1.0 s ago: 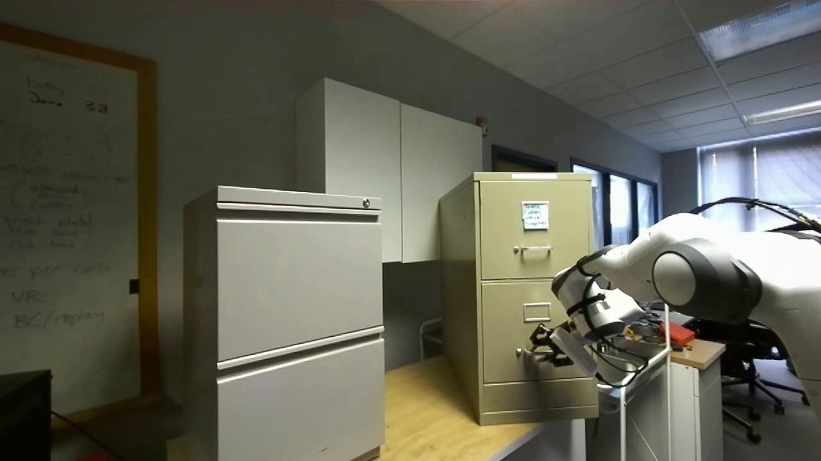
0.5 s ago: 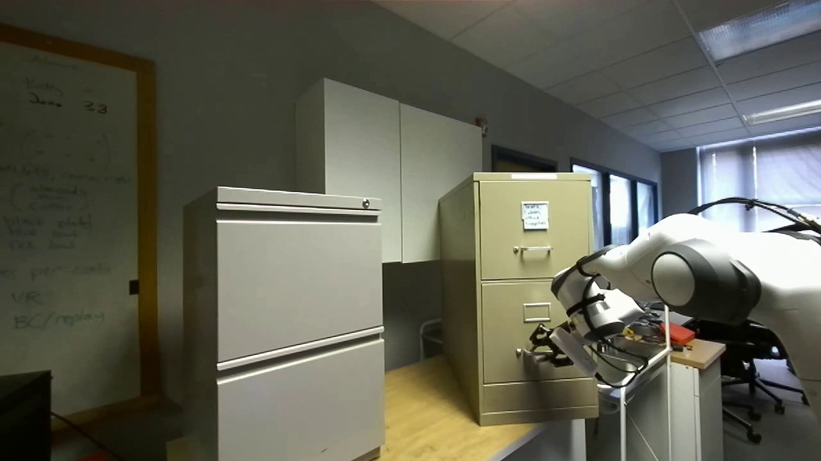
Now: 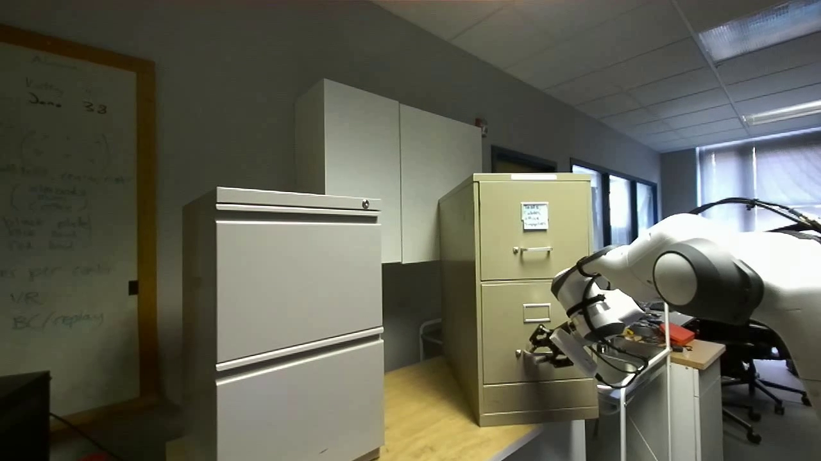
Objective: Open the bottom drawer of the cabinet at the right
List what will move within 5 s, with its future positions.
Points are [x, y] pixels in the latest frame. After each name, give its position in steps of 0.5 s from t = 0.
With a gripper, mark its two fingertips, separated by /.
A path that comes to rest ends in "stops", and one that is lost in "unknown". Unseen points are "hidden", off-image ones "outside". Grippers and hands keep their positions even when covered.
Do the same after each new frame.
gripper: [536, 361]/[528, 353] [538, 368]/[524, 355] [534, 373]/[519, 360] [543, 376]/[521, 356] [566, 365]/[543, 344] [564, 354]/[541, 334] [557, 369]/[535, 348] [556, 378]/[535, 357] [549, 367]/[539, 358] stops

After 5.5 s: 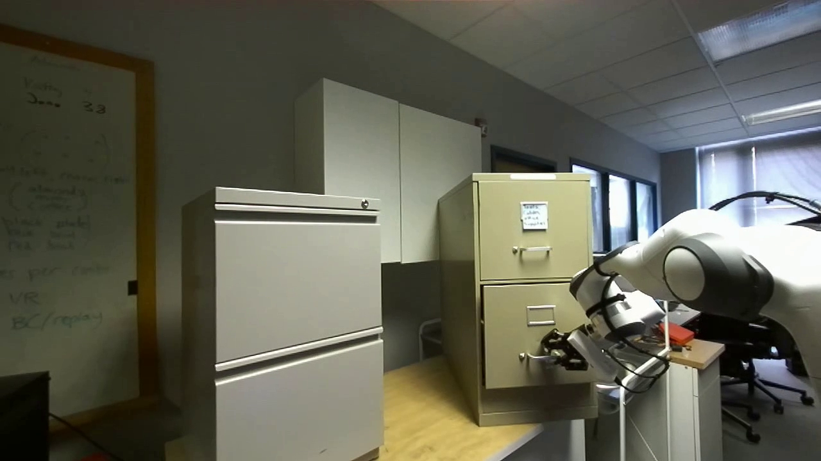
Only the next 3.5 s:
beige metal cabinet drawer: [540, 336] [540, 336] [541, 336] [547, 340] [559, 350] [576, 364] [587, 372] [588, 373]
gripper: [547, 365]/[543, 361] [538, 365]/[533, 360] [534, 364]/[530, 360] [540, 369]/[536, 364] [556, 386]/[553, 381] [581, 407]/[578, 400] [594, 417]/[591, 409] [594, 417]/[591, 409]

